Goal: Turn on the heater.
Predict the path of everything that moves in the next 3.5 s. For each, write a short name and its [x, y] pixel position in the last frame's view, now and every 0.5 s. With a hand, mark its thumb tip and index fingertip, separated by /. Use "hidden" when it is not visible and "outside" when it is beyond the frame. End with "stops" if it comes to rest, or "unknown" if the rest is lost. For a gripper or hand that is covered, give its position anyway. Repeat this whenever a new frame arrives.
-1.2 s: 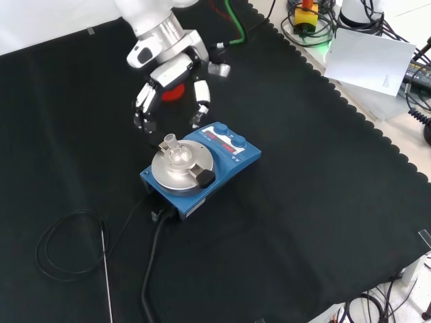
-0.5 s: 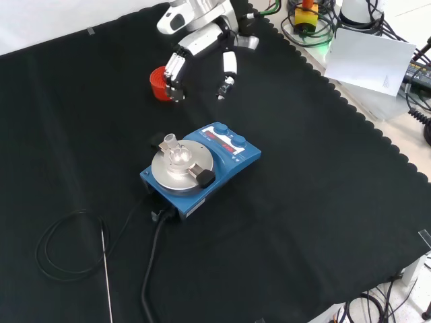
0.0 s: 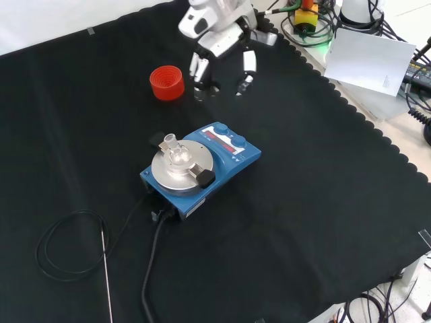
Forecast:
five-fingered robot hand: [238, 94]/[199, 100] [249, 95]/[216, 104] [256, 104]/[224, 119] [265, 110]/[233, 129] [270, 114]/[239, 134] [272, 115]/[240, 137] stops

